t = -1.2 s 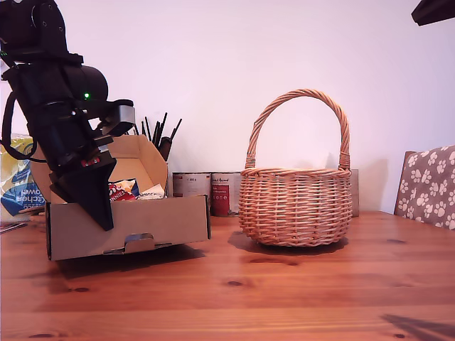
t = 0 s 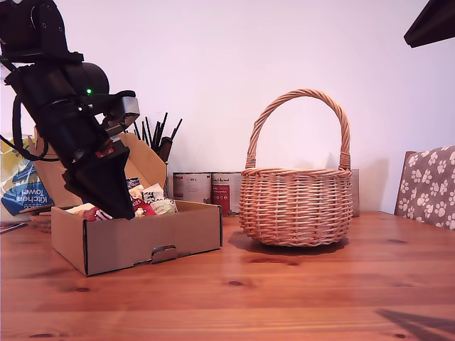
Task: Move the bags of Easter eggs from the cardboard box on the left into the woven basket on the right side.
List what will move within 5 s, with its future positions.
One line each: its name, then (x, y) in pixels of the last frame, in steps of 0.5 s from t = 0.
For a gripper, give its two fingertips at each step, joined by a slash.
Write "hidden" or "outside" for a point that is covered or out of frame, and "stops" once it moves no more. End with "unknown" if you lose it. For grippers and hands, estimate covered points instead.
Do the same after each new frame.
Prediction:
red Maltesers bag: (114, 213) (114, 213) (114, 213) (108, 214) (105, 215) stops
robot's left gripper: (124, 223)/(130, 221) (121, 222)/(126, 221) (122, 236)/(126, 236) (114, 257)/(114, 257) (99, 261)/(100, 262) (94, 261)/(102, 263) (97, 179)/(109, 178) (111, 133)/(119, 130) (83, 84)/(84, 84) (72, 93)/(79, 92) (90, 145)/(109, 153)
robot's right gripper: (407, 41)/(408, 41) (407, 41)/(408, 41) (403, 37)/(404, 38) (402, 37)/(403, 38) (401, 41)/(402, 41) (401, 41)/(402, 41) (398, 49)/(399, 49) (390, 35)/(391, 36) (385, 20)/(386, 21) stops

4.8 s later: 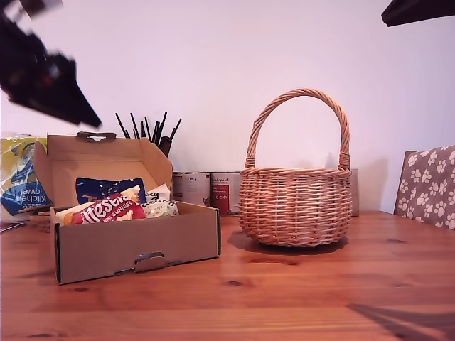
red Maltesers bag: (104, 215) (104, 215) (104, 216) (121, 196) (162, 147) (203, 97) (270, 97) (288, 124) (291, 148) hidden hidden
robot's left gripper: (81, 126)/(101, 129) (96, 193)/(113, 204) (99, 218)/(113, 228) (104, 224)/(105, 225) (106, 140)/(106, 140) (180, 86)/(181, 85) (255, 87)/(255, 87) (284, 97)/(285, 97) (281, 140)/(288, 140) (274, 106)/(291, 105) (245, 62)/(245, 62)
robot's right gripper: (384, 19)/(385, 19) (385, 21)/(385, 21) (383, 30)/(383, 30) (383, 30)/(384, 30) (383, 30)/(383, 30) (385, 31)/(386, 32) (445, 13)/(446, 14) outside outside outside outside

